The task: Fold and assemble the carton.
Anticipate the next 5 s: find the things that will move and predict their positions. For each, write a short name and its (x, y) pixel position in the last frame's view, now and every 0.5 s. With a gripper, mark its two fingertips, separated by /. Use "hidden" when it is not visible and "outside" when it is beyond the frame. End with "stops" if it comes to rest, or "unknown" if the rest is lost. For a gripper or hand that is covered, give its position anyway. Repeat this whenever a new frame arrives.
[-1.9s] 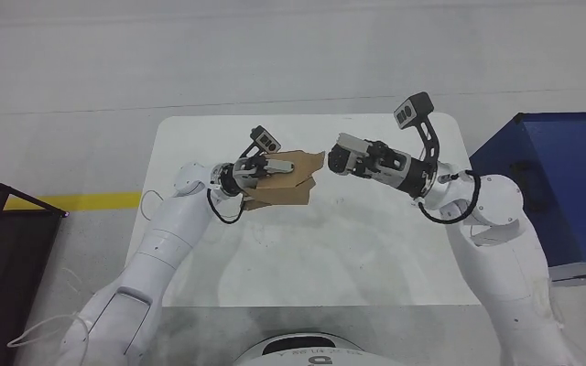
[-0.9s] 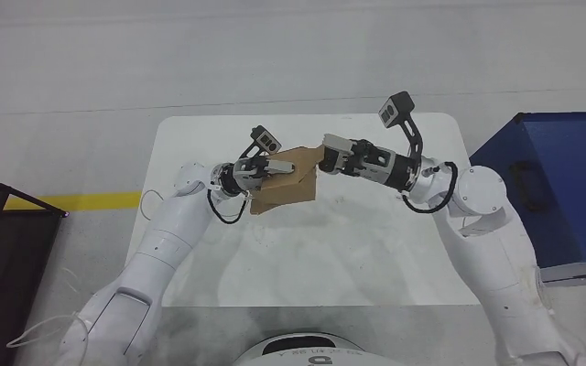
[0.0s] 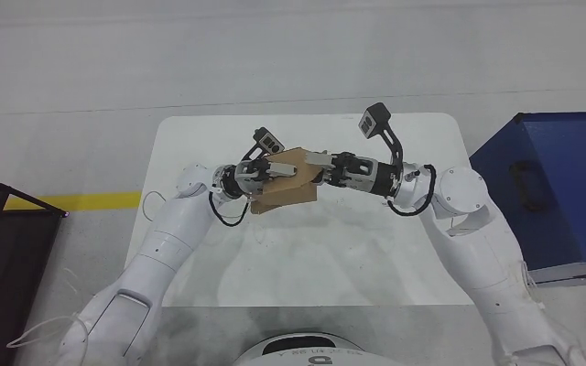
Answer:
brown cardboard carton: (286, 179) (284, 180) (283, 180) (282, 180) (281, 180) (286, 179) (289, 180) (281, 170) (263, 150) (260, 145) (286, 156)
robot's left gripper: (298, 169)/(298, 169) (297, 167)/(297, 167) (298, 167)/(298, 167) (299, 169)/(299, 169) (299, 168)/(299, 168) (305, 166)/(304, 166) (303, 165)/(302, 165) (298, 163)/(297, 162) (221, 110)/(220, 109) (236, 109)/(235, 109) (250, 115)/(249, 115)
robot's right gripper: (304, 156)/(303, 164) (327, 155)/(327, 164) (324, 168)/(332, 185) (322, 173)/(336, 195) (313, 175)/(322, 198) (308, 178)/(315, 201) (329, 161)/(330, 188) (361, 144)/(347, 173) (448, 150)/(408, 166) (416, 152)/(391, 166) (370, 156)/(368, 163)

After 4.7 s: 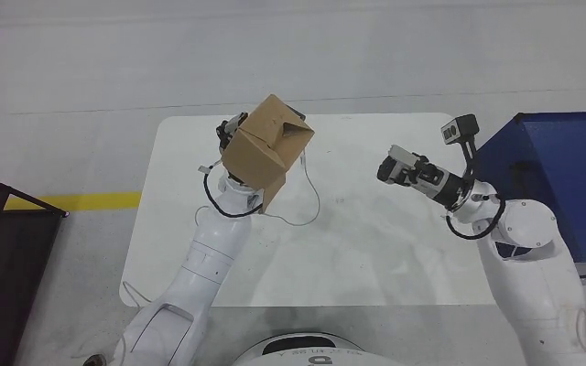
brown cardboard carton: (266, 146) (299, 162) (319, 167) (306, 170) (293, 172) (285, 172) (283, 170) (279, 169) (285, 173) stops
robot's left gripper: (241, 112)/(240, 112) (289, 131)/(288, 130) (320, 149)/(320, 149) (321, 177)/(321, 177) (312, 175)/(312, 175) (279, 143)/(278, 142) (274, 138)/(273, 138) (265, 137)/(264, 136) (277, 142)/(276, 142) stops
robot's right gripper: (393, 149)/(378, 163) (355, 159)/(363, 166) (360, 156)/(360, 167) (412, 158)/(405, 175) (359, 183)/(370, 185) (374, 154)/(374, 162) (338, 152)/(357, 148) (314, 163)/(341, 150) (320, 133)/(344, 128) (306, 148)/(332, 137) (306, 148)/(332, 137)

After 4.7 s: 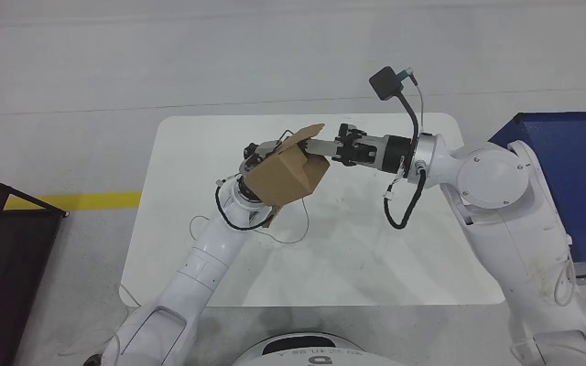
robot's left gripper: (279, 140)/(278, 140) (279, 140)/(278, 140) (273, 141)/(272, 140) (271, 135)/(271, 135) (290, 136)/(289, 136) (280, 128)/(280, 127) stops
robot's right gripper: (306, 148)/(332, 137) (306, 148)/(332, 137) (339, 122)/(364, 111) (330, 118)/(371, 90) (309, 115)/(354, 86) (311, 133)/(353, 102) (308, 143)/(348, 108) (304, 148)/(343, 110) (301, 149)/(340, 110) (297, 154)/(336, 113) (312, 132)/(354, 94)

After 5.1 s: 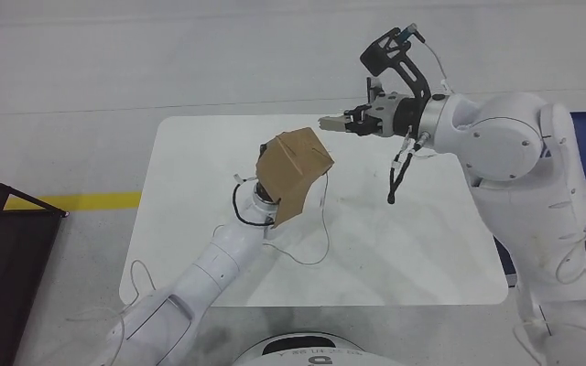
brown cardboard carton: (293, 168) (290, 184) (282, 195) (275, 197) (274, 199) (275, 201) (276, 203) (278, 202) (283, 199) (294, 194) (298, 193)
robot's left gripper: (284, 130)/(283, 129) (316, 150)/(316, 149) (313, 209)/(331, 181) (274, 205)/(321, 201) (294, 167)/(330, 146) (254, 166)/(277, 141) (207, 229)/(222, 201) (236, 204)/(244, 180) (266, 200)/(270, 176) (281, 187)/(284, 162) (285, 183)/(289, 159)
robot's right gripper: (317, 128)/(360, 91) (383, 89)/(422, 72) (430, 110)/(464, 103) (418, 132)/(449, 123) (408, 146)/(436, 129) (337, 213)/(359, 172) (293, 228)/(323, 185) (276, 226)/(311, 189) (289, 201)/(309, 186) (297, 190)/(328, 173) (295, 193)/(336, 169)

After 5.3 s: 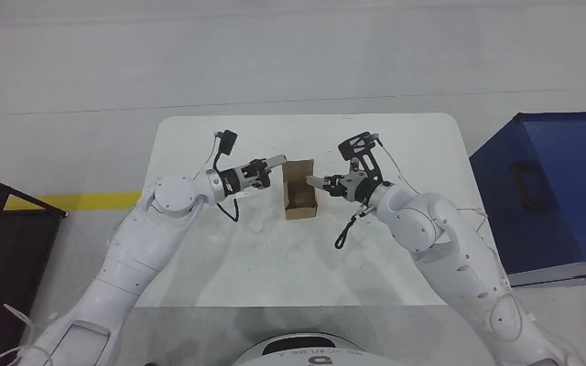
robot's left gripper: (269, 175)/(285, 156) (245, 204)/(267, 183) (274, 204)/(290, 195) (282, 195)/(299, 189) (287, 192)/(301, 187) (290, 196)/(297, 194) (293, 193)/(294, 193) (276, 184)/(304, 174) (286, 180)/(287, 162) (285, 178)/(287, 161) (263, 169)/(263, 151)
robot's right gripper: (305, 181)/(346, 161) (306, 182)/(347, 160) (310, 190)/(349, 176) (322, 182)/(350, 186) (322, 187)/(351, 192) (312, 192)/(340, 197) (315, 189)/(342, 195) (315, 185)/(342, 190) (309, 185)/(336, 187) (307, 190)/(325, 190) (310, 187)/(314, 186)

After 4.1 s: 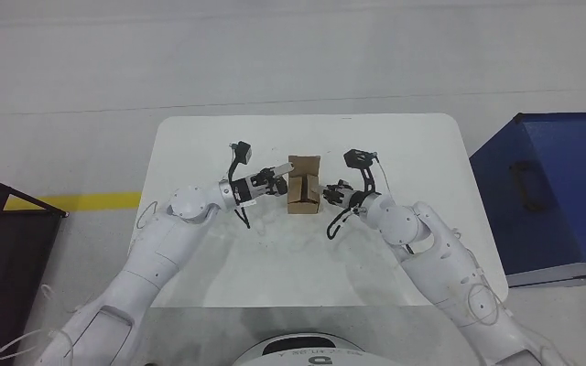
brown cardboard carton: (303, 188) (299, 189) (295, 190) (292, 191) (292, 192) (292, 193) (294, 193) (294, 192) (292, 190) (290, 188) (287, 187)
robot's left gripper: (287, 182)/(291, 164) (281, 178)/(284, 161) (263, 168)/(264, 150) (282, 159)/(284, 140) (296, 171)/(298, 153) (300, 181)/(311, 166) (296, 180)/(306, 163) (296, 180)/(306, 163) (298, 175)/(305, 157) (280, 162)/(284, 144) (272, 165)/(281, 148)
robot's right gripper: (309, 186)/(336, 187) (310, 190)/(320, 190) (302, 190)/(316, 186) (294, 222)/(331, 196) (297, 209)/(335, 189) (293, 211)/(328, 188) (296, 211)/(328, 191) (300, 207)/(319, 194) (302, 198)/(321, 187) (293, 194)/(312, 182) (290, 192)/(310, 179)

